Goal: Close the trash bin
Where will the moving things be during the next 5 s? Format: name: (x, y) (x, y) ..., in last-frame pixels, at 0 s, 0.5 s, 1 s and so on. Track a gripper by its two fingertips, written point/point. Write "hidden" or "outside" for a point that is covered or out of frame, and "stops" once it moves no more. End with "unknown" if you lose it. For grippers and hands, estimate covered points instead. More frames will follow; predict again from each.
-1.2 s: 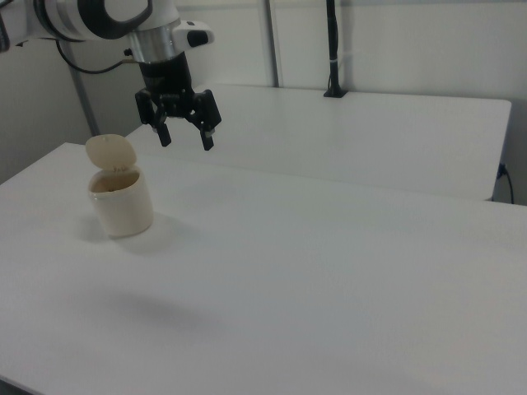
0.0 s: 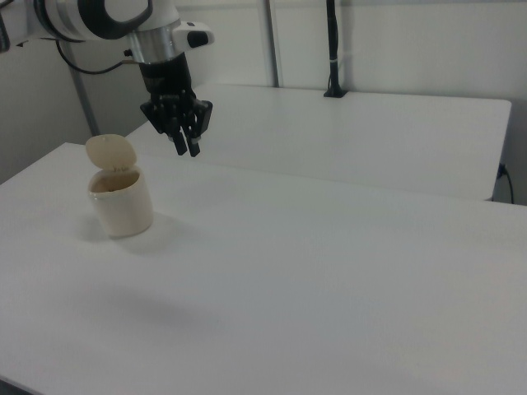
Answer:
cream trash bin lid: (111, 152) (111, 152) (111, 152) (111, 152) (111, 152) (111, 154) (111, 157) (112, 165) (114, 175) stops
gripper: (197, 154)/(184, 153) (188, 153)/(188, 153) (159, 131)/(158, 131) (121, 113)/(121, 113) (112, 120)/(111, 120) (111, 124)/(111, 124) (112, 138)/(112, 138) (117, 160)/(116, 160) (119, 178)/(119, 178) (121, 184)/(121, 184) (121, 185)/(121, 185)

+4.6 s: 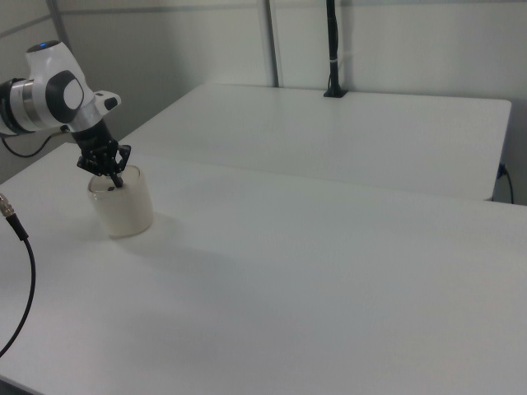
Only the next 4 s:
gripper: (121, 185)/(121, 185) (121, 183)/(121, 183) (144, 158)/(144, 158) (186, 153)/(185, 153) (190, 153)/(187, 153) (203, 151)/(173, 149) (207, 150)/(170, 148) (202, 154)/(166, 150) (202, 152)/(166, 149)

